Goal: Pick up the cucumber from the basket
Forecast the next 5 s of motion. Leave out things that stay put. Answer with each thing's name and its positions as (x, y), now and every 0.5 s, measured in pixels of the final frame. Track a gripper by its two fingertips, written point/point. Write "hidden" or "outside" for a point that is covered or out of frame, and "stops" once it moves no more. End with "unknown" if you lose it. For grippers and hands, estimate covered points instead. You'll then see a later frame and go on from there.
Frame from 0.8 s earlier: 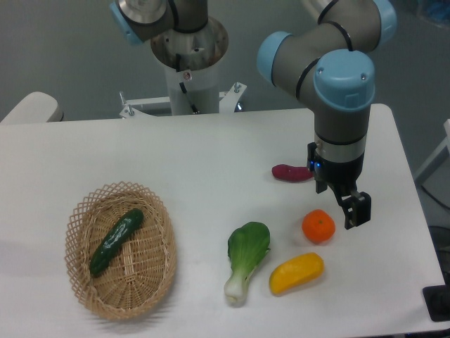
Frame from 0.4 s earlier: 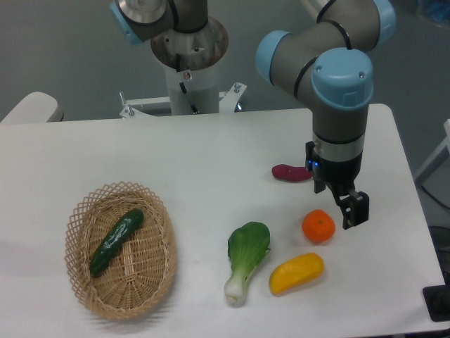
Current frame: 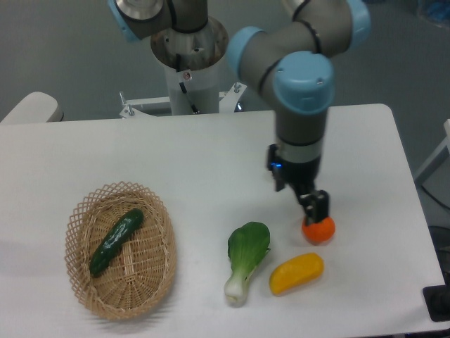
green cucumber: (116, 241) (116, 241) (116, 241) (116, 241) (116, 241) (116, 241) (115, 242) (134, 248) (168, 257) (205, 261) (247, 252)
gripper: (311, 223)/(285, 190) (222, 220)/(187, 200) (166, 228)/(127, 218) (149, 237)/(113, 225) (134, 238)/(102, 222) (133, 239)/(101, 223) (125, 237)/(112, 231) (122, 243)/(111, 237) (143, 263)/(131, 257) (233, 256)/(222, 247) (304, 241)/(293, 231)

